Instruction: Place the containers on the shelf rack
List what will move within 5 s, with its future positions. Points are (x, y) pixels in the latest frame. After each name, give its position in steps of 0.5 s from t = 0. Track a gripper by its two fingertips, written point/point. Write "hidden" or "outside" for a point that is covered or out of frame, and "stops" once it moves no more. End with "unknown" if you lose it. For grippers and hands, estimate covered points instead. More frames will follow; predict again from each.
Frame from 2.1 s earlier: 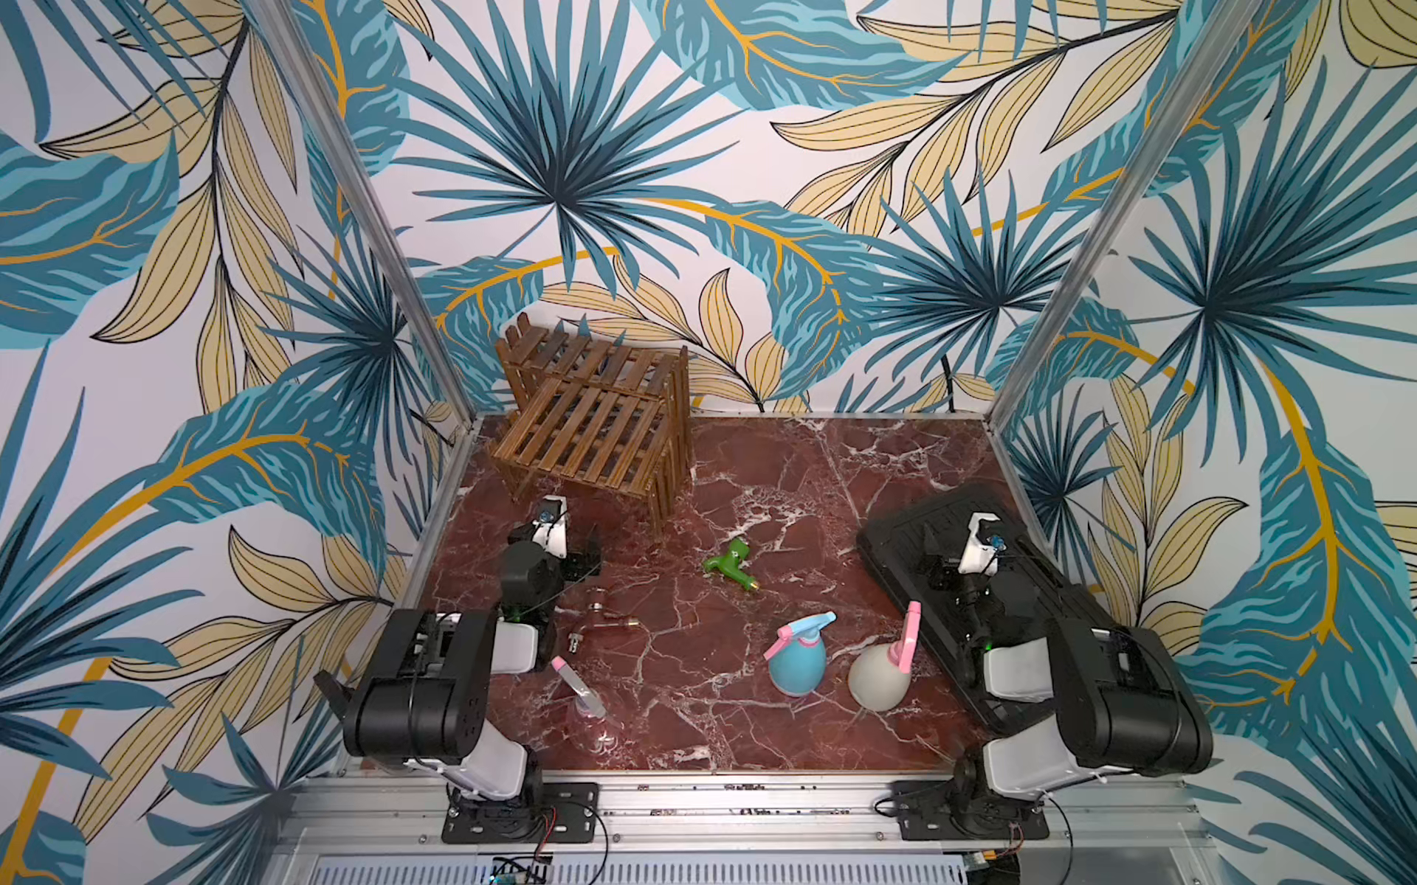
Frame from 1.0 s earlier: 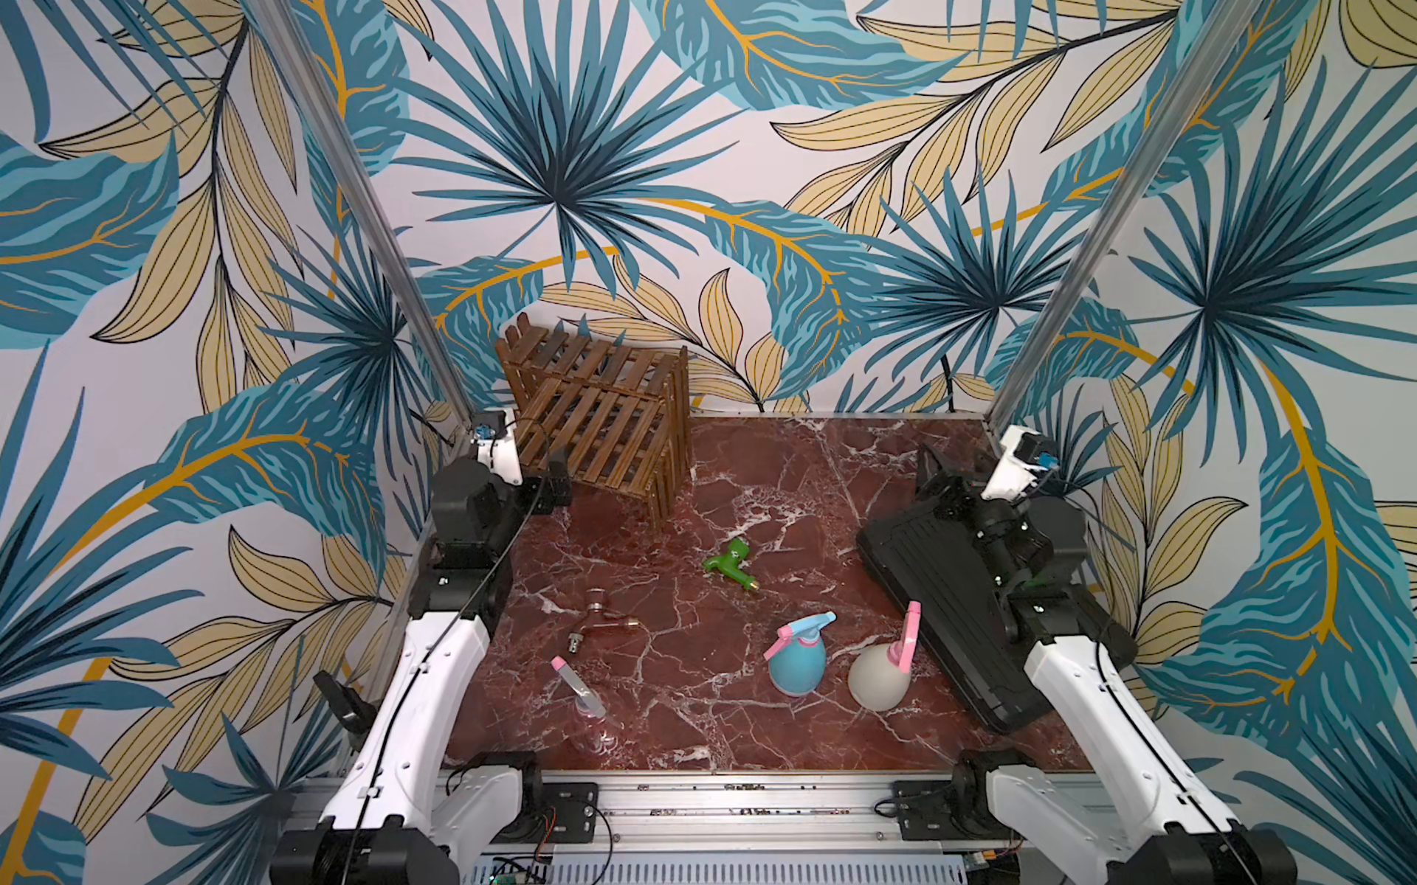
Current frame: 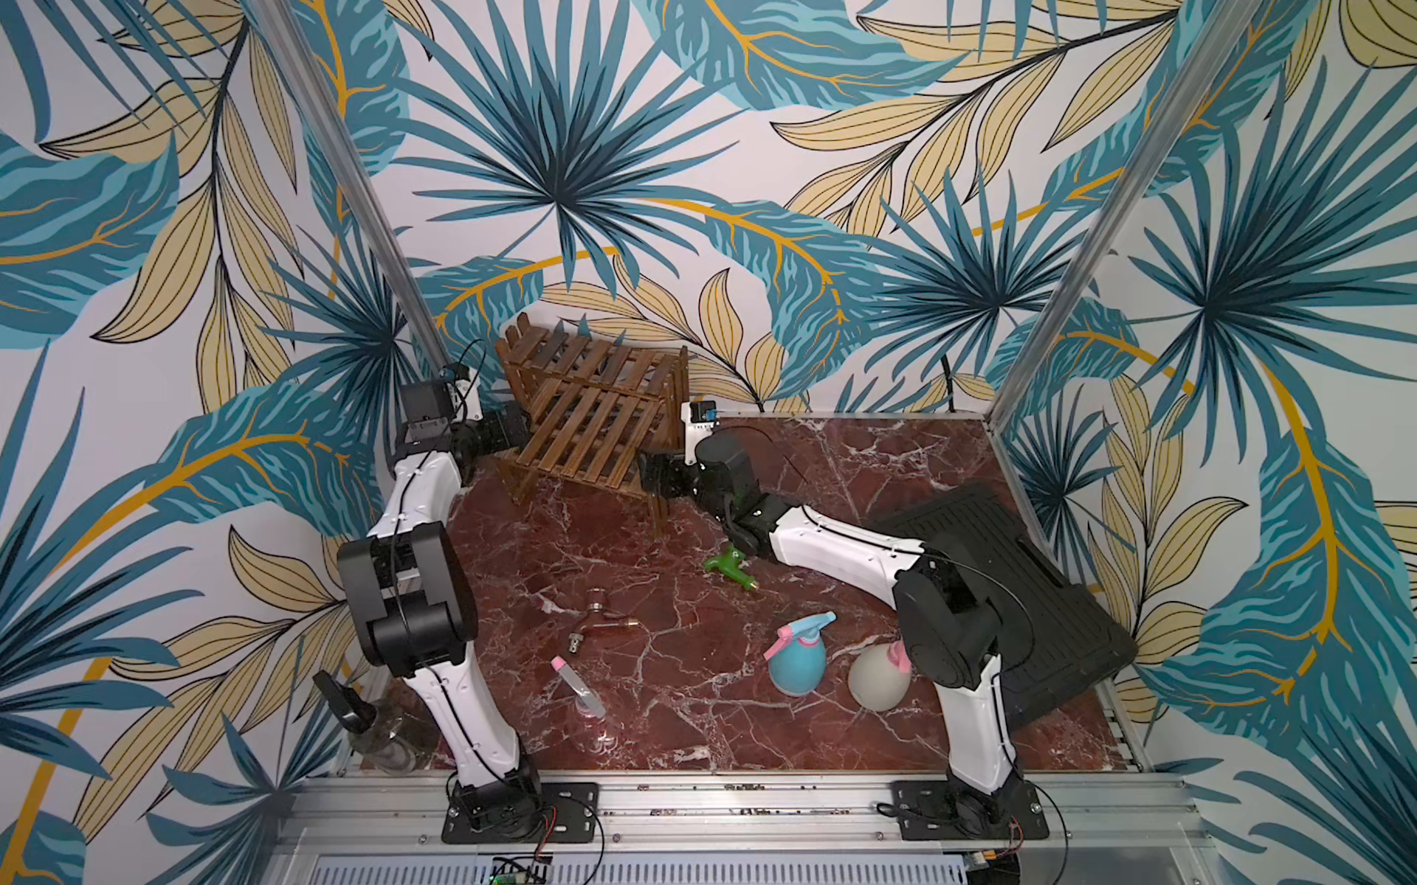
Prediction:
wooden shelf rack: (598, 414) (602, 414) (640, 434) (680, 436) stops
blue spray bottle: (797, 657) (797, 657) (797, 657) (797, 657) (797, 657) (797, 657) (799, 657) (793, 647) (771, 623) (760, 569) (766, 516)
robot's left gripper: (481, 430)/(527, 418) (510, 442)/(547, 434) (551, 470)/(581, 465) (570, 479)/(606, 473) (536, 486)/(592, 494) (692, 564)/(714, 627) (720, 588)/(735, 654) (734, 594)/(747, 660) (703, 567)/(735, 626) (673, 526)/(718, 581) (721, 526)/(758, 583)
robot's right gripper: (639, 449)/(687, 445) (641, 466)/(676, 463) (704, 475)/(725, 474) (747, 450)/(786, 447) (785, 493)/(829, 450) (809, 615)/(823, 554) (801, 647)/(805, 585) (805, 642)/(806, 615) (795, 631)/(795, 621) (775, 531)/(779, 523) (793, 466)/(800, 462)

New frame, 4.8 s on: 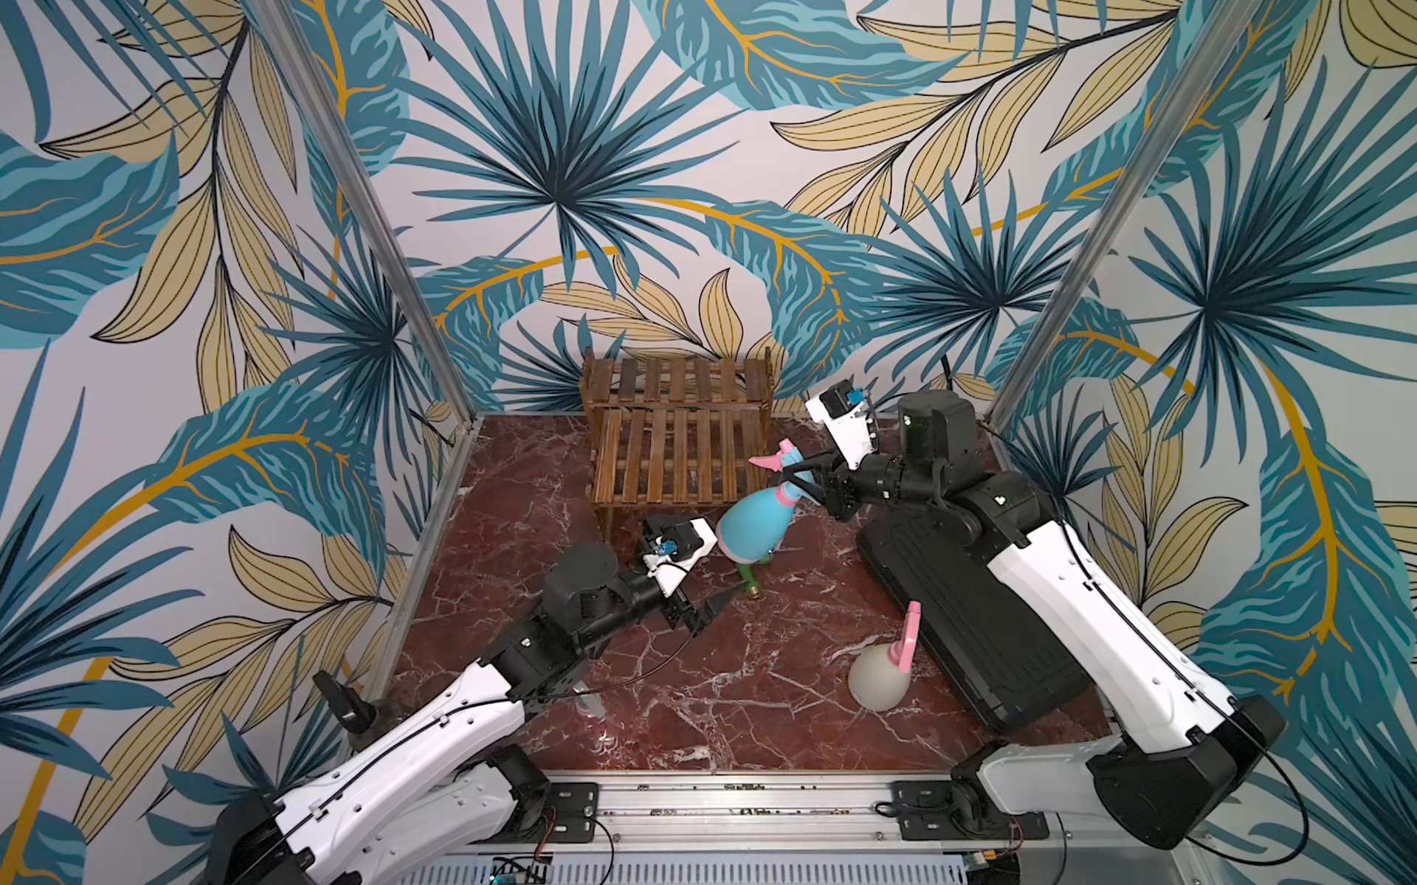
blue spray bottle: (764, 511) (768, 524) (768, 524) (765, 519) (761, 510) (759, 506) (757, 502) (787, 434) (783, 359) (758, 340) (744, 339)
robot's left gripper: (707, 523)/(746, 582) (725, 511)/(763, 566) (751, 523)/(781, 577) (756, 525)/(783, 567) (755, 523)/(785, 556) (751, 520)/(782, 550) (743, 514)/(783, 551) (667, 477)/(715, 508) (629, 477)/(679, 507) stops
robot's right gripper: (786, 471)/(792, 466) (791, 475)/(797, 471) (790, 474)/(796, 470) (791, 473)/(809, 462) (793, 458)/(822, 441) (760, 453)/(781, 445) (761, 453)/(770, 450) (817, 393)/(830, 390) (788, 292)/(803, 289) (754, 269)/(769, 267) (737, 281)/(751, 279)

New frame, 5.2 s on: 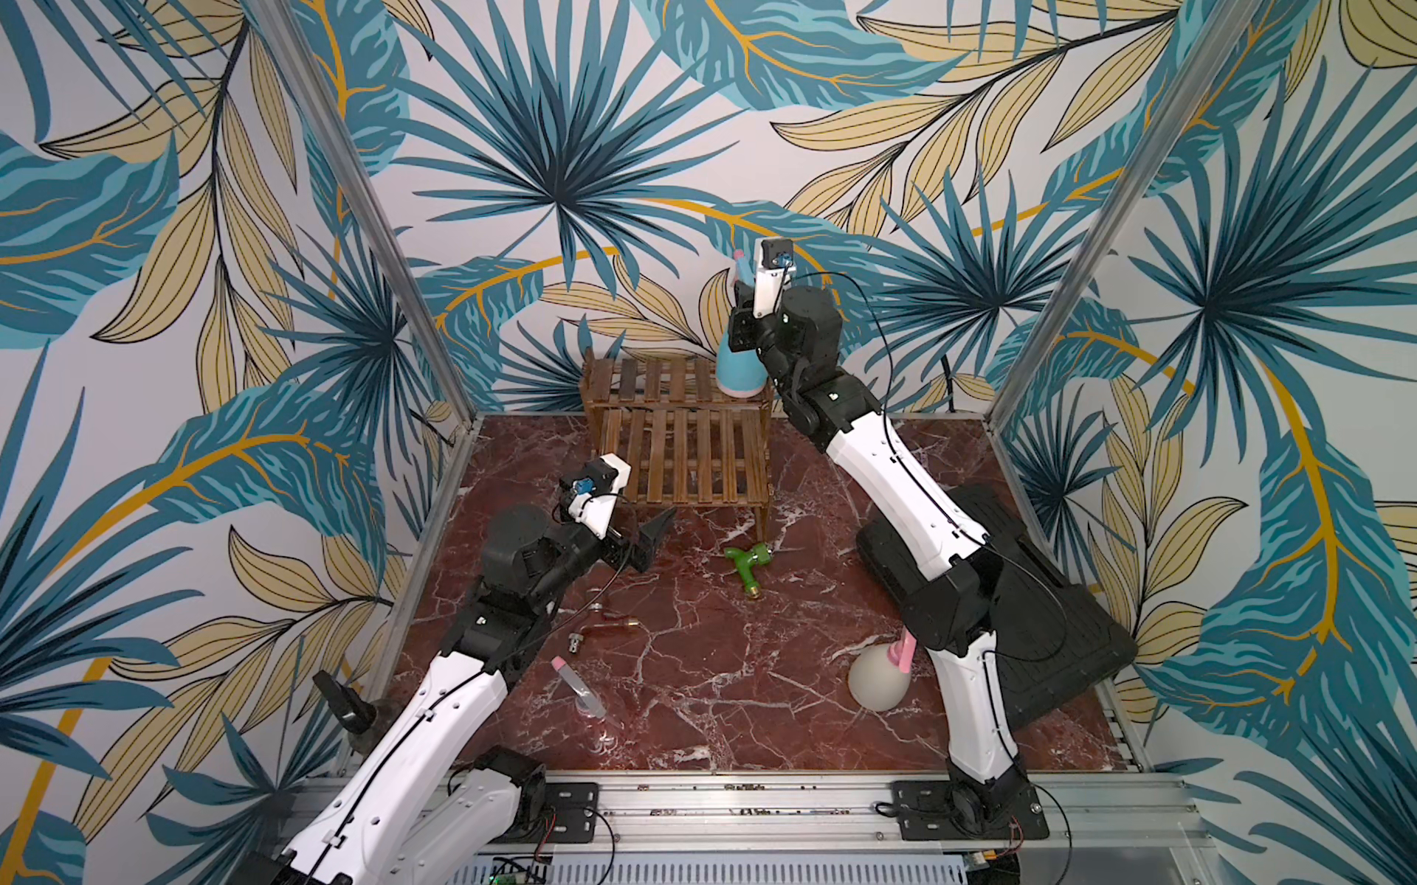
white spray bottle with pink trigger: (883, 668) (883, 668) (883, 668) (883, 668) (883, 668) (883, 668) (883, 668) (844, 636) (797, 601) (768, 591) (760, 581)
robot's left gripper: (620, 470)/(672, 509) (623, 470)/(674, 508) (623, 471)/(674, 508) (613, 474)/(667, 511) (703, 523)/(737, 583) (748, 551)/(778, 611) (756, 560)/(783, 622) (756, 562)/(782, 624) (744, 567)/(769, 629) (744, 580)/(766, 641) (750, 585)/(770, 635)
robot's right gripper: (738, 283)/(751, 281) (739, 283)/(752, 281) (723, 293)/(766, 288) (745, 297)/(810, 285) (851, 447)/(917, 444) (892, 590)/(943, 608) (896, 629)/(915, 637) (895, 613)/(905, 616) (819, 556)/(827, 556) (797, 544)/(804, 542) (789, 542)/(805, 536)

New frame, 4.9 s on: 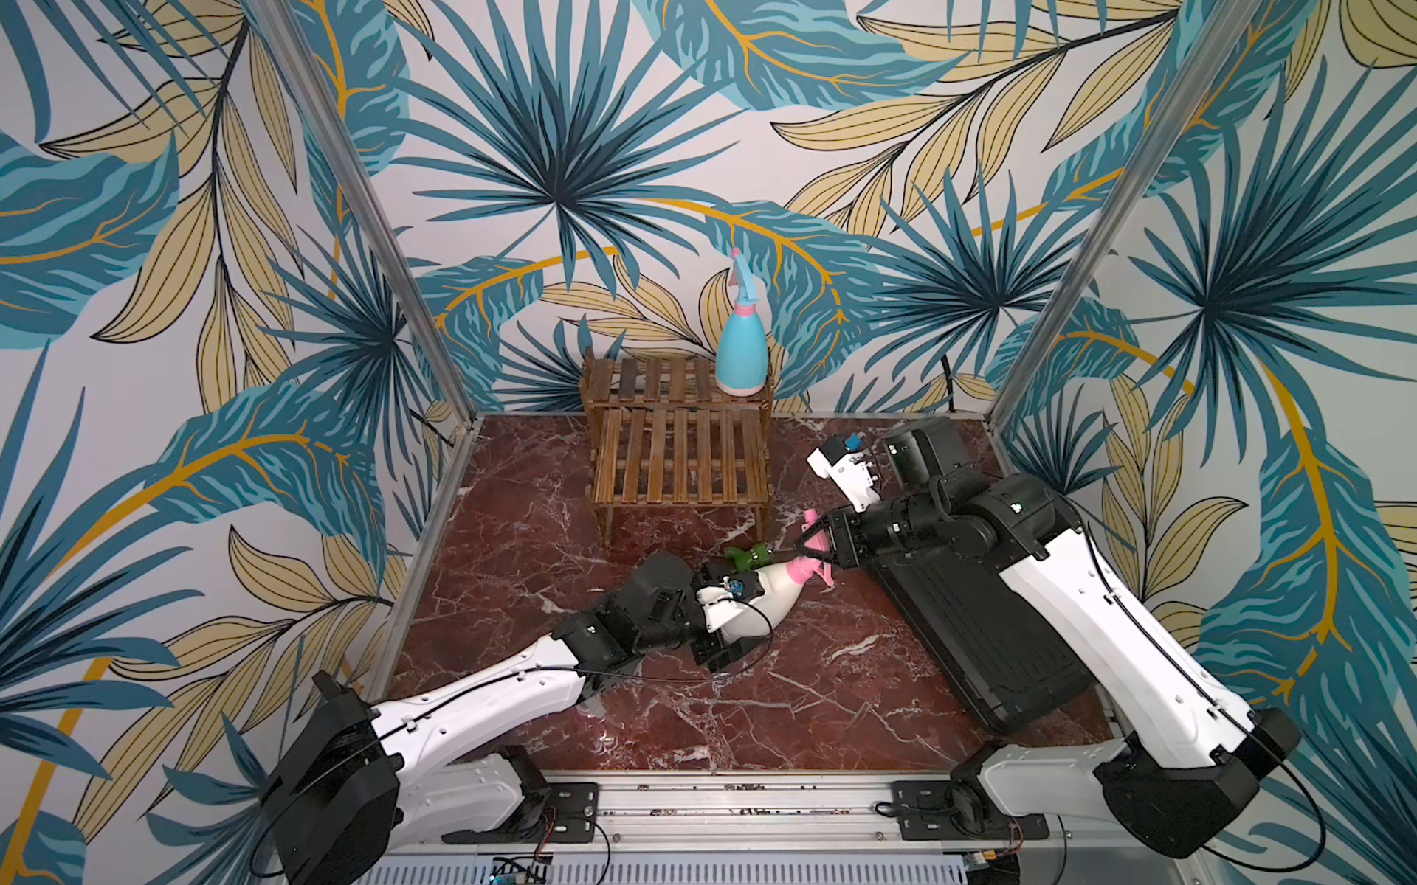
white spray bottle with pink trigger: (768, 591) (726, 540) (708, 523) (702, 520) (713, 506) (726, 489) (714, 409) (672, 370) (669, 360) (666, 351) (663, 348)
robot's left gripper: (748, 587)/(767, 638) (716, 563)/(750, 595) (695, 544)/(734, 569) (693, 544)/(732, 568) (690, 544)/(735, 571) (653, 516)/(704, 550) (598, 497)/(651, 526) (590, 503)/(644, 536) stops
robot's right gripper: (796, 546)/(803, 544) (784, 486)/(820, 465) (731, 458)/(755, 448) (697, 462)/(711, 456) (704, 462)/(709, 459) (744, 432)/(752, 429) (726, 350)/(736, 347) (663, 321)/(672, 318) (658, 306)/(668, 303) stops

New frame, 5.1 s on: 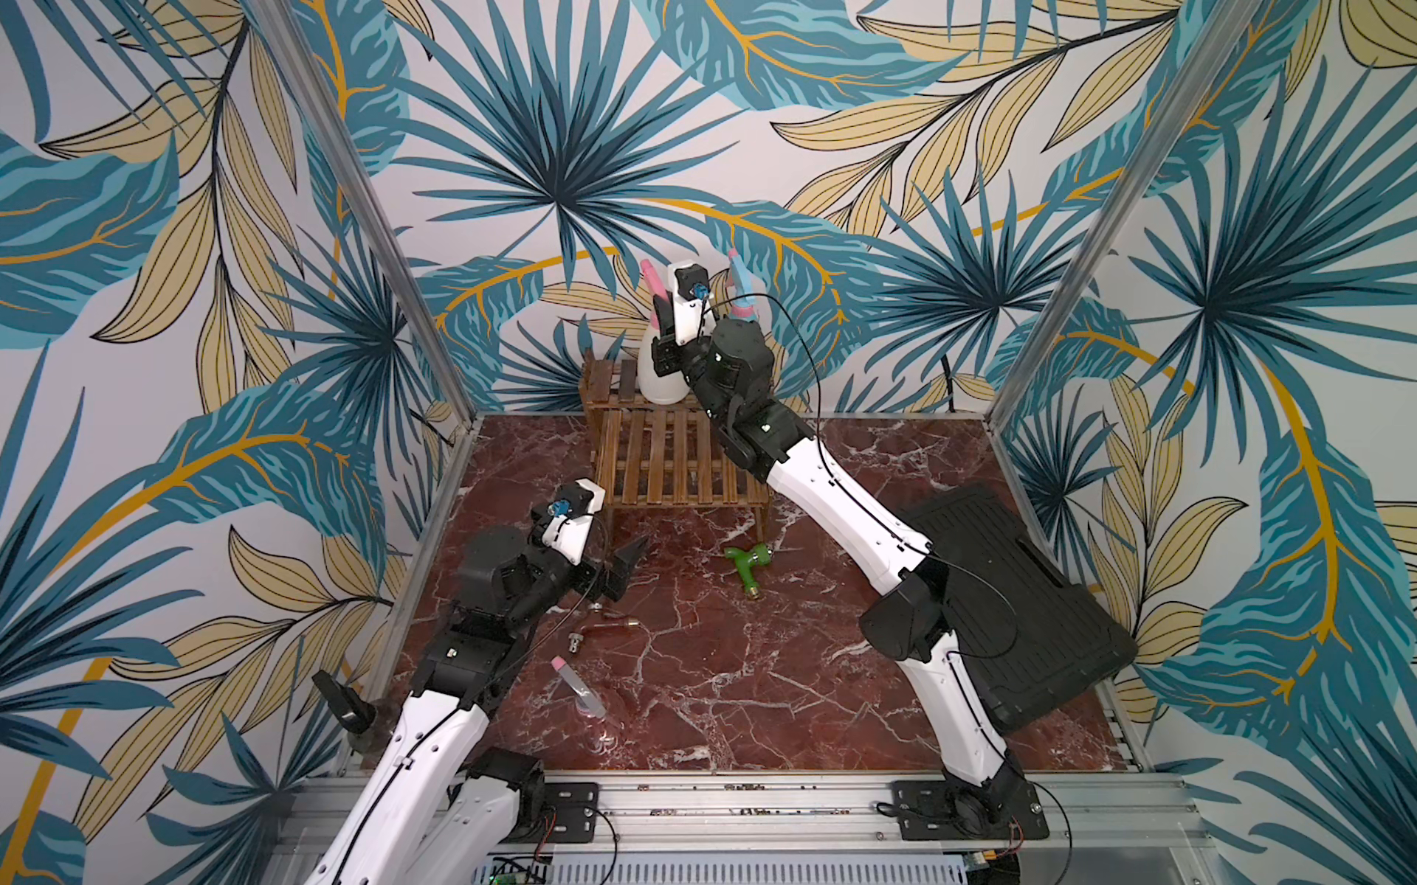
small clear bottle with pink cap: (578, 688) (578, 688) (578, 688) (578, 688) (578, 688) (578, 688) (578, 688) (578, 688) (587, 684) (631, 664) (666, 648)
robot's left gripper: (591, 505)/(645, 538) (593, 504)/(646, 538) (594, 506)/(647, 539) (594, 506)/(647, 539) (588, 510)/(642, 543) (572, 526)/(629, 566) (544, 520)/(607, 548) (547, 523)/(609, 552) (550, 525)/(611, 556) (550, 526)/(611, 557) (567, 525)/(625, 564)
robot's right gripper: (657, 298)/(666, 295) (656, 298)/(666, 295) (655, 298)/(668, 294) (652, 300)/(673, 293) (635, 307)/(685, 286) (690, 373)/(748, 329) (661, 674)/(686, 602) (565, 717)/(591, 643) (570, 710)/(584, 676) (586, 699)/(595, 678) (671, 653)/(686, 636)

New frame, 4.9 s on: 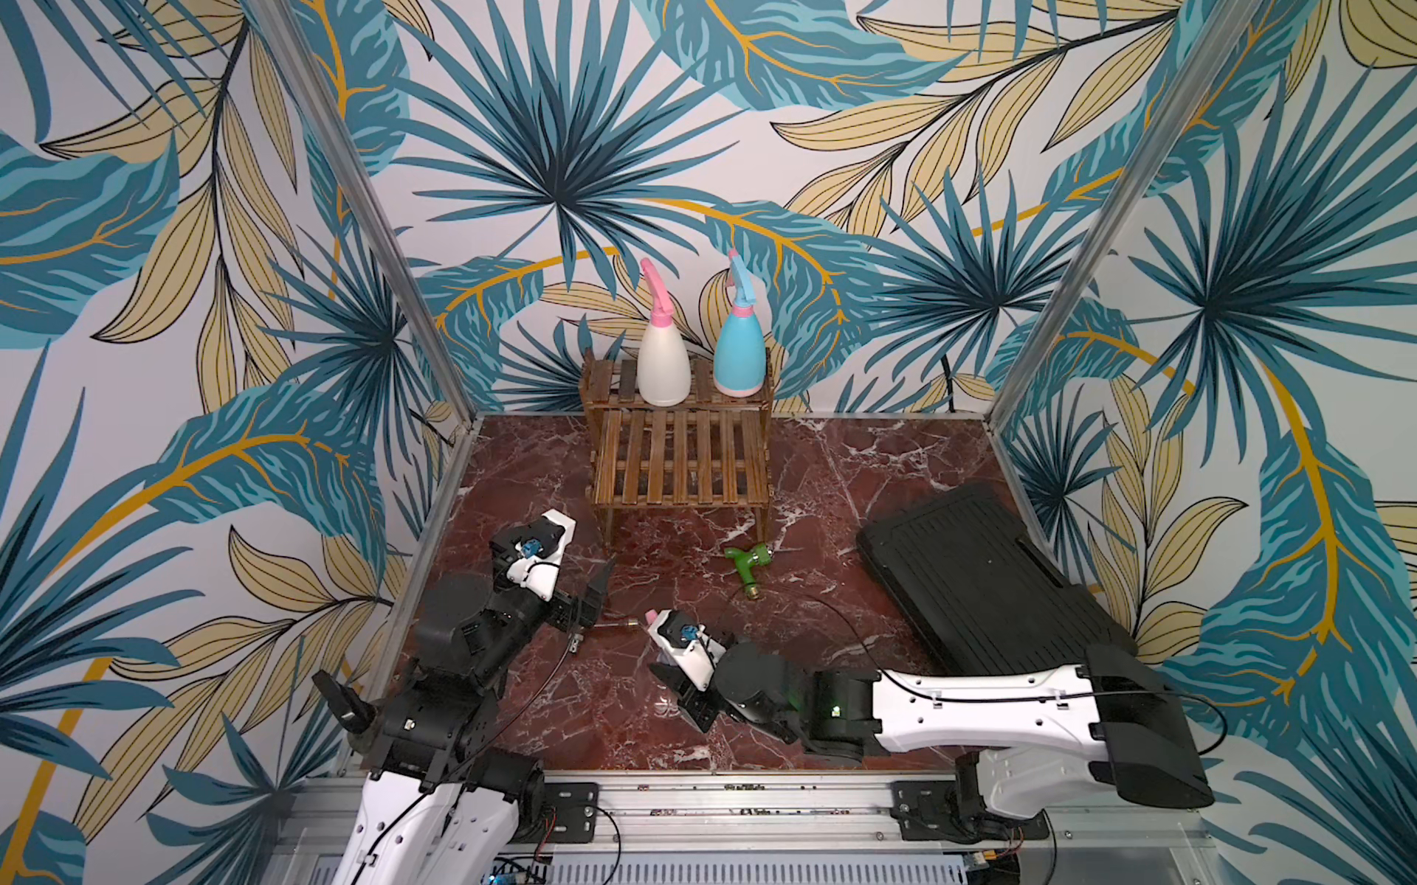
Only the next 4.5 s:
small clear bottle with pink cap: (666, 648) hidden hidden hidden hidden (744, 416) stops
robot's left gripper: (554, 523)/(615, 558) (633, 551)/(672, 607) (648, 535)/(685, 589) (648, 537)/(685, 588) (639, 534)/(678, 581) (632, 528)/(673, 574) (630, 527)/(672, 572) (605, 520)/(652, 557) (358, 543)/(437, 520) (254, 695)/(321, 625)
robot's right gripper: (654, 664)/(667, 645) (735, 579)/(752, 569) (758, 459)/(777, 452) (731, 431)/(748, 422) (737, 421)/(753, 413) (731, 426)/(746, 418) (726, 429)/(754, 414) (725, 447)/(773, 421) (815, 435)/(871, 412) (836, 448)/(894, 425)

